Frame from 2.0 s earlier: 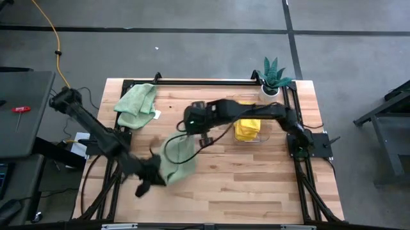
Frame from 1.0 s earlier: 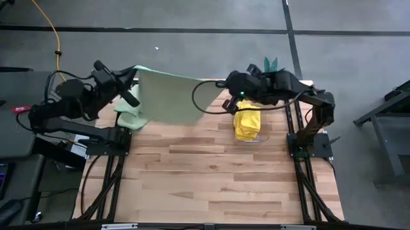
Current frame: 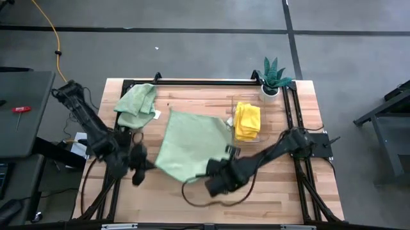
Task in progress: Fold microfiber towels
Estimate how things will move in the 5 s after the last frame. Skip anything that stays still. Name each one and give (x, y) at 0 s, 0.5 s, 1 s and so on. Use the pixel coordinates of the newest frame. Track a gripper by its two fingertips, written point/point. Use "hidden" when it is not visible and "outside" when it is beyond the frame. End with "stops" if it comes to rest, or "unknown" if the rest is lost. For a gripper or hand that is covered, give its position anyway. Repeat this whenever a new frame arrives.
green microfiber towel: (194, 146) (184, 165) (180, 178) (179, 171) stops
robot's left gripper: (157, 167)/(157, 167) (147, 205)/(147, 205) (146, 216)/(146, 216) (144, 193)/(144, 193) (147, 190)/(147, 190) (148, 189)/(148, 189) (148, 190)/(148, 190) stops
robot's right gripper: (222, 165)/(222, 165) (222, 187)/(222, 187) (226, 206)/(226, 206) (215, 190)/(215, 190) (222, 186)/(222, 186) (229, 191)/(229, 191) (222, 205)/(222, 203) (221, 222)/(219, 212) (219, 223)/(218, 213) (217, 219)/(217, 210) (220, 215)/(220, 214)

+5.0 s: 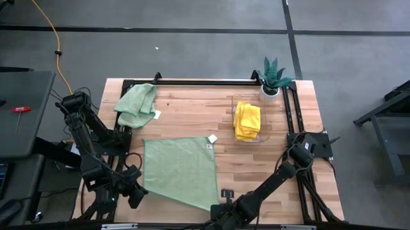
green microfiber towel: (181, 171) (179, 171) (179, 166) (180, 161) (180, 157) stops
robot's left gripper: (148, 193)/(148, 193) (151, 203)/(151, 203) (148, 173)/(148, 173) (147, 153)/(147, 153) (147, 145)/(147, 145) (147, 143)/(147, 143) (148, 140)/(148, 140) (147, 139)/(149, 140) (149, 147)/(154, 152) (149, 170)/(150, 177) (146, 171)/(146, 178)
robot's right gripper: (220, 215)/(220, 214) (213, 200)/(213, 200) (209, 166)/(209, 166) (209, 147)/(209, 147) (213, 140)/(213, 140) (213, 139)/(213, 139) (212, 136)/(212, 136) (212, 135)/(215, 132) (215, 141)/(218, 134) (222, 163)/(225, 156) (222, 163)/(225, 156)

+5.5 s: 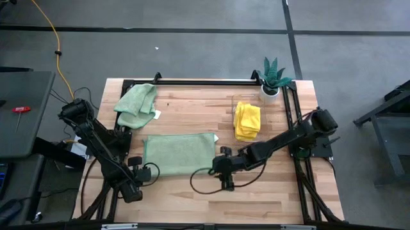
green microfiber towel: (179, 155) (179, 155) (179, 155) (179, 155) (179, 156) (179, 157) (180, 162) (188, 186) (188, 189) (189, 188) (190, 187)
robot's left gripper: (143, 180)/(143, 181) (145, 180)/(145, 180) (146, 179)/(146, 179) (144, 170)/(144, 178) (146, 173)/(146, 180) (146, 177)/(146, 177) (145, 178)/(145, 178) (149, 202)/(149, 202) (148, 199)/(148, 199) (154, 181)/(154, 181) (157, 176)/(157, 176)
robot's right gripper: (215, 176)/(215, 168) (210, 175)/(209, 167) (211, 174)/(211, 167) (211, 174)/(211, 167) (211, 174)/(211, 167) (214, 176)/(213, 168) (217, 176)/(217, 174) (227, 206)/(227, 206) (226, 205)/(226, 205) (228, 189)/(228, 189) (227, 186)/(227, 186)

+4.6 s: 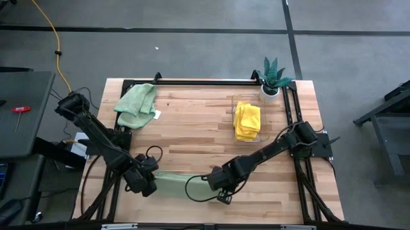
robot's left gripper: (155, 179)/(155, 179) (157, 175)/(157, 176) (152, 168)/(153, 171) (151, 167)/(153, 174) (148, 175)/(150, 181) (150, 182)/(150, 182) (154, 185)/(154, 185) (157, 190)/(157, 190) (159, 183)/(159, 183) (156, 185)/(156, 185) (155, 184)/(155, 184)
robot's right gripper: (228, 188)/(228, 188) (227, 185)/(227, 185) (229, 178)/(231, 173) (243, 181)/(246, 170) (239, 194)/(246, 188) (229, 193)/(236, 190) (221, 191)/(229, 191) (217, 190)/(224, 191) (229, 179)/(229, 179) (238, 181)/(243, 180) (226, 183)/(235, 181)

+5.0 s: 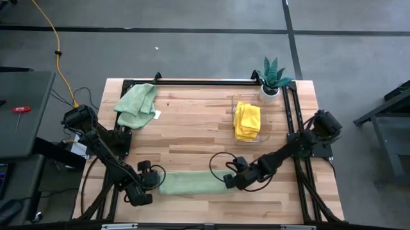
green microfiber towel: (196, 183) (205, 179) (213, 175) (215, 173) (213, 172) stops
robot's left gripper: (155, 184)/(155, 184) (156, 184)/(156, 184) (165, 182)/(165, 182) (182, 173)/(182, 173) (189, 172)/(189, 172) (195, 176)/(195, 176) (195, 176)/(195, 176) (194, 176)/(194, 176) (188, 172)/(188, 172) (194, 187)/(194, 187) (200, 184)/(200, 184)
robot's right gripper: (226, 183)/(235, 181) (214, 181)/(222, 180) (230, 175)/(231, 175) (258, 163)/(258, 163) (240, 165)/(240, 165) (222, 170)/(222, 170) (208, 172)/(208, 172) (197, 172)/(203, 170) (208, 168)/(214, 163) (217, 169)/(224, 163) (217, 168)/(224, 162)

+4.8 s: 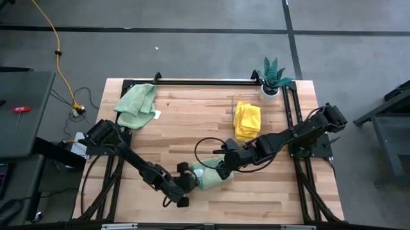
green microfiber towel: (211, 172) (212, 172) (213, 171) (212, 170) (212, 170) (211, 169) (206, 169) (206, 169) (206, 168) (206, 167) (220, 147)
robot's left gripper: (198, 185)/(198, 185) (202, 182)/(202, 182) (205, 173)/(205, 173) (201, 162)/(201, 162) (192, 173)/(192, 173) (209, 173)/(209, 173) (197, 170)/(197, 170) (196, 169)/(196, 169) (196, 168)/(196, 169) (196, 169)/(196, 169) (189, 163)/(189, 163)
robot's right gripper: (217, 169)/(224, 163) (217, 167)/(224, 162) (216, 167)/(224, 162) (217, 168)/(224, 162) (219, 168)/(226, 162) (220, 164)/(228, 159) (223, 166)/(232, 161) (220, 168)/(228, 167) (213, 172)/(220, 172) (214, 168)/(215, 168) (228, 153)/(228, 153)

